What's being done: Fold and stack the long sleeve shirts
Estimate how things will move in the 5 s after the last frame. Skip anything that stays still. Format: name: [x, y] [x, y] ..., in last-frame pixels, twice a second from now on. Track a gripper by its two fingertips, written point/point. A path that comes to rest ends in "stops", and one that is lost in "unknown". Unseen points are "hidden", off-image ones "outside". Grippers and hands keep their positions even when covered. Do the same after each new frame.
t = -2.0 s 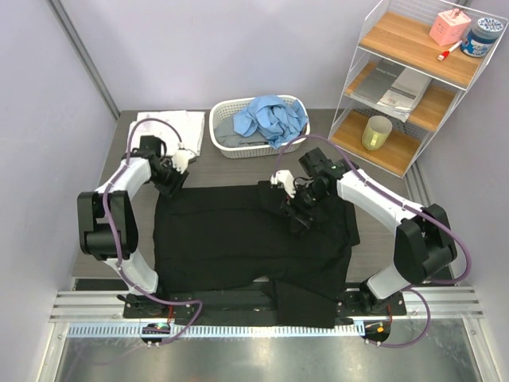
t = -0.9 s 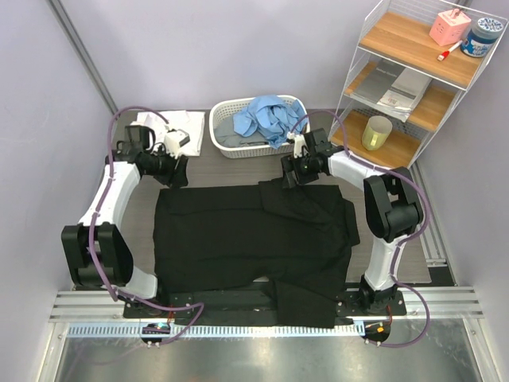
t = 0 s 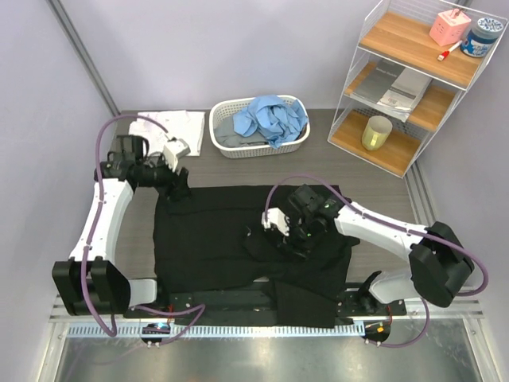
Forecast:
robot's left gripper: [183, 183]/[193, 194] [220, 211]/[224, 224] [214, 206]/[222, 221] [219, 202]/[229, 225] [244, 207]/[247, 236] [254, 224]/[255, 232] [261, 251]/[261, 251] [252, 279]/[252, 279] [237, 216]/[237, 216] [200, 217]/[200, 217] [192, 211]/[192, 211]
robot's right gripper: [289, 259]/[290, 245] [279, 226]/[286, 215] [262, 240]/[264, 237] [256, 220]/[256, 220] [262, 221]/[262, 221] [264, 219]/[264, 219] [286, 190]/[297, 175] [290, 202]/[299, 196] [289, 215]/[298, 210] [303, 210]/[314, 204] [309, 206]/[320, 199]

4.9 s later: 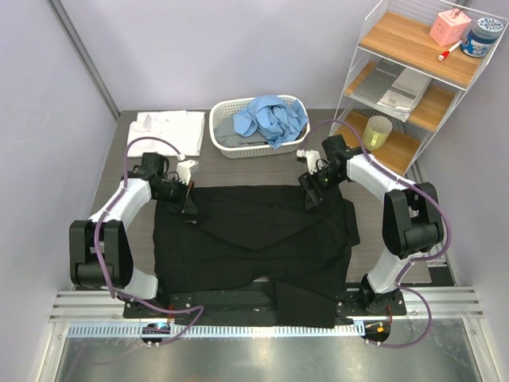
black long sleeve shirt: [258, 243] [258, 243] [258, 243] [260, 226] [261, 219] stops
robot's left gripper: [197, 212]/[197, 212] [172, 212]/[186, 216] [163, 223]/[177, 228] [165, 197]/[179, 201] [167, 214]/[180, 226] [171, 238]/[181, 253] [171, 231]/[182, 246] [172, 236]/[180, 251] [173, 246]/[178, 260] [171, 253]/[173, 264] [172, 257]/[172, 257]
robot's right gripper: [307, 208]/[318, 201] [316, 201]/[326, 194] [322, 221]/[332, 214] [321, 190]/[332, 182] [321, 218]/[330, 202] [310, 274]/[309, 259] [317, 280]/[316, 270] [313, 252]/[313, 252] [313, 230]/[313, 230] [317, 224]/[317, 224] [321, 217]/[321, 217]

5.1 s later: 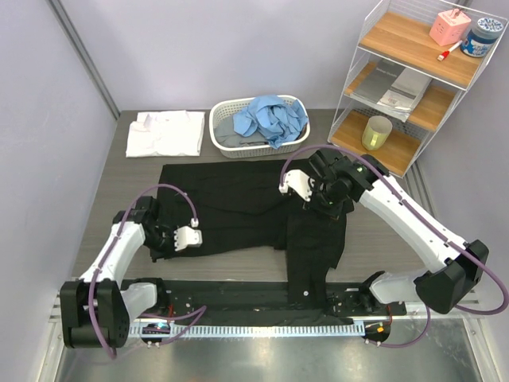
black long sleeve shirt: [260, 215] [258, 204] [257, 199] [255, 195] [254, 194] [254, 193] [254, 194] [254, 200] [253, 206] [252, 210] [252, 210]
robot's left gripper: [172, 257]/[172, 257] [172, 235]/[172, 235] [175, 211]/[175, 211] [175, 205]/[175, 205] [174, 202]/[174, 202] [159, 193]/[170, 202] [170, 211]/[179, 217] [166, 221]/[173, 227] [169, 210]/[181, 221] [176, 197]/[192, 215] [177, 202]/[192, 219]
robot's right gripper: [321, 216]/[321, 216] [323, 194]/[323, 194] [313, 169]/[313, 169] [306, 148]/[306, 148] [304, 154]/[304, 154] [325, 170]/[332, 154] [329, 202]/[335, 197] [333, 216]/[336, 214] [325, 219]/[331, 213] [317, 232]/[323, 225] [316, 231]/[316, 231]

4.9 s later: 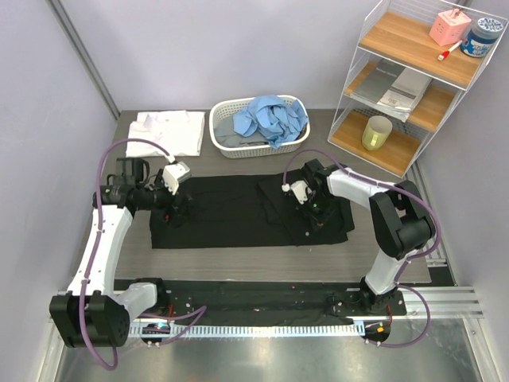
robot's left gripper: [177, 201]/[192, 219] [179, 203]/[194, 220] [180, 209]/[195, 225] [178, 210]/[193, 226] [178, 210]/[193, 227] [188, 208]/[205, 214] [207, 217]/[224, 212] [228, 213]/[245, 209] [231, 207]/[243, 204] [239, 207]/[239, 207] [250, 202]/[250, 202]
robot's right gripper: [317, 232]/[318, 231] [292, 218]/[293, 217] [292, 238]/[301, 228] [293, 233]/[299, 228] [288, 225]/[288, 225] [251, 204]/[251, 204] [240, 200]/[240, 200] [238, 199]/[239, 200] [234, 198]/[235, 199] [232, 198]/[234, 198] [254, 165]/[269, 171]

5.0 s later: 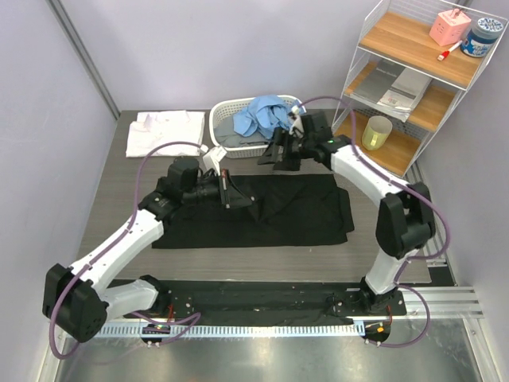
robot's left gripper: [251, 201]/[251, 201] [258, 144]/[258, 144] [240, 171]/[240, 171] [204, 207]/[204, 207] [187, 200]/[187, 200] [176, 206]/[180, 206] [153, 181]/[174, 189] [175, 193]/[193, 200] [176, 211]/[189, 219] [170, 214]/[185, 226] [176, 212]/[188, 226]
robot's right gripper: [259, 163]/[273, 168] [308, 182]/[315, 183] [310, 193]/[316, 194] [316, 205]/[320, 205] [321, 209]/[325, 209] [319, 211]/[324, 210] [319, 205]/[325, 203] [305, 210]/[311, 206] [310, 215]/[316, 212] [311, 214]/[318, 210] [324, 208]/[330, 203]

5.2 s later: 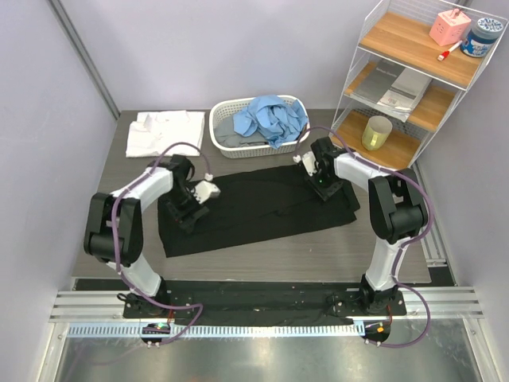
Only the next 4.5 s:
black long sleeve shirt: [254, 207] [267, 215] [273, 219] [273, 219] [275, 221] [282, 227] stops
robot's left gripper: [182, 220]/[190, 233] [201, 245]/[202, 257] [216, 260]/[216, 273] [220, 247]/[220, 261] [227, 256]/[226, 267] [246, 269]/[245, 281] [238, 203]/[241, 235] [208, 244]/[196, 271] [206, 257]/[192, 274] [209, 262]/[196, 276]
robot's right gripper: [325, 201]/[331, 197] [332, 190]/[337, 185] [333, 195]/[339, 188] [325, 200]/[331, 195] [331, 206]/[336, 202] [337, 204]/[342, 199] [318, 160]/[341, 139] [275, 282]/[271, 254] [271, 313]/[261, 295] [261, 313]/[253, 301]

